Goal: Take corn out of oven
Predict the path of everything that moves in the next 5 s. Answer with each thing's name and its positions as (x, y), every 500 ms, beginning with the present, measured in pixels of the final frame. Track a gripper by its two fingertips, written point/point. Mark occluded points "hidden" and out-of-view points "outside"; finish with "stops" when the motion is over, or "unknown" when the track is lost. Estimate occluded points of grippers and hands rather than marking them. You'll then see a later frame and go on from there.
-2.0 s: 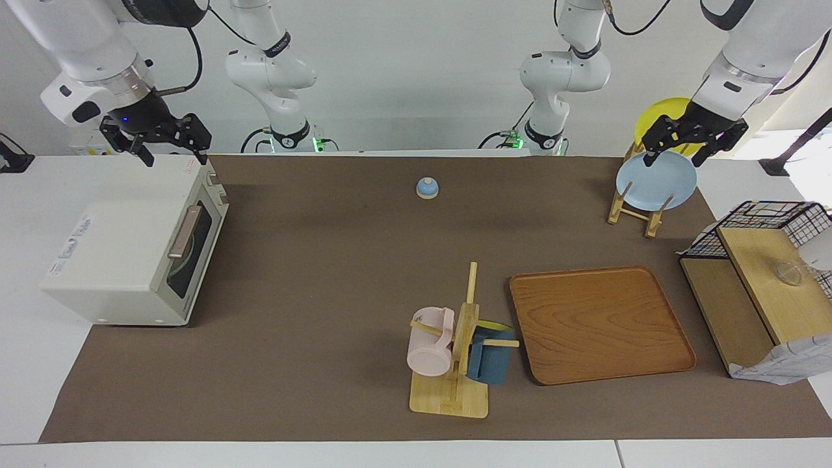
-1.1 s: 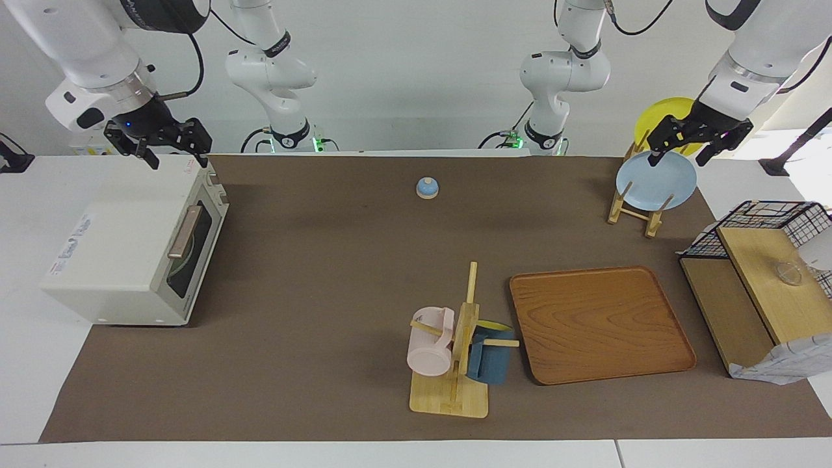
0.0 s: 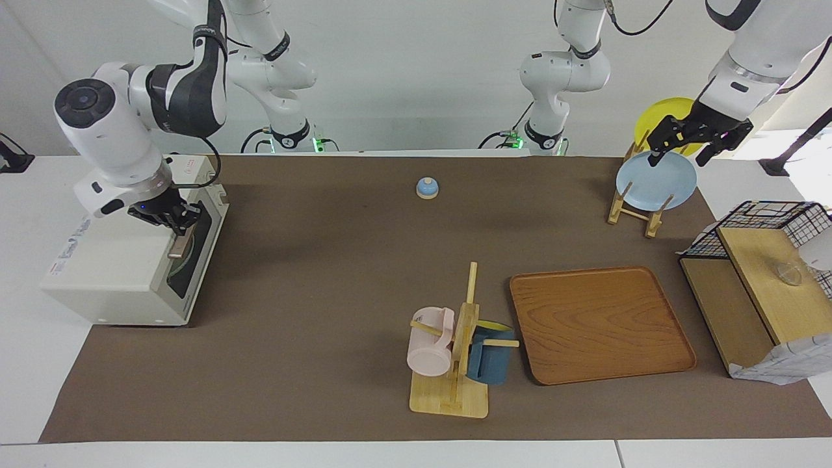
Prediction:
toaster oven door: (195, 247) (195, 247) (198, 246) (224, 258) (235, 267) stops
pale green plate: hidden hidden (172, 255) (178, 253) (185, 253) (190, 255) (193, 256) (191, 256) (209, 263) (341, 253) (412, 258)
yellow corn cob: hidden hidden (169, 255) (178, 250) (187, 250) (191, 251) (193, 252) (192, 252) (209, 258) (338, 249) (409, 255)
robot's right gripper: (181, 232)/(181, 232) (186, 234)/(186, 234) (193, 237)/(193, 237) (252, 267)/(253, 267) (272, 285)/(277, 285) (247, 263)/(268, 267) (221, 254)/(242, 258) (222, 261)/(238, 263) (241, 260)/(242, 260) (382, 245)/(383, 245) (453, 261)/(455, 261)

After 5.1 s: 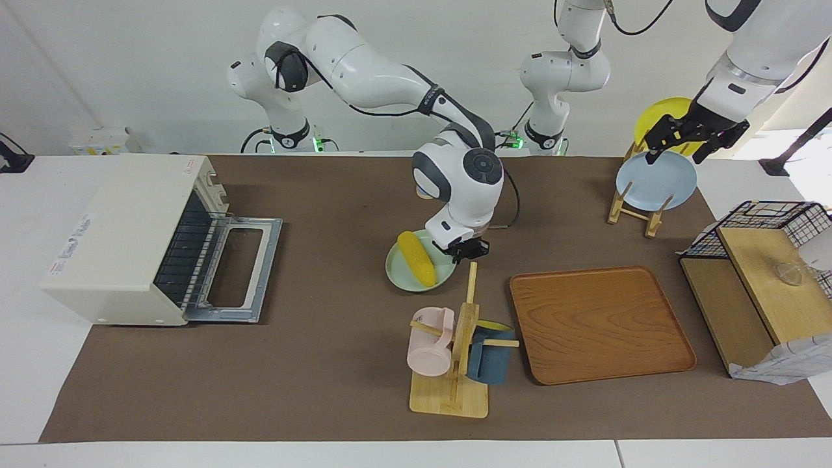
toaster oven door: (235, 269) (235, 269) (235, 269) (235, 269) (235, 269) (232, 263) (215, 251) (204, 244) (204, 244) (203, 244) (198, 246)
yellow corn cob: (417, 259) (424, 261) (424, 261) (441, 267) (469, 276) (570, 311) (586, 322) stops
robot's left gripper: (653, 160)/(697, 159) (577, 194)/(615, 191) (444, 252)/(474, 241) (410, 272)/(435, 260) (451, 275)/(470, 268) (563, 316)/(582, 311) (581, 326)/(607, 321) (637, 267)/(678, 259) (658, 182)/(702, 179) (651, 186)/(695, 183) (650, 186)/(695, 183)
robot's right gripper: (454, 262)/(456, 263) (423, 259)/(447, 264) (311, 282)/(322, 284) (280, 278)/(282, 278) (271, 277)/(273, 277) (263, 267)/(265, 267) (220, 240)/(223, 240) (202, 222)/(208, 222) (241, 229)/(247, 229) (232, 236)/(238, 237) (212, 228)/(220, 228)

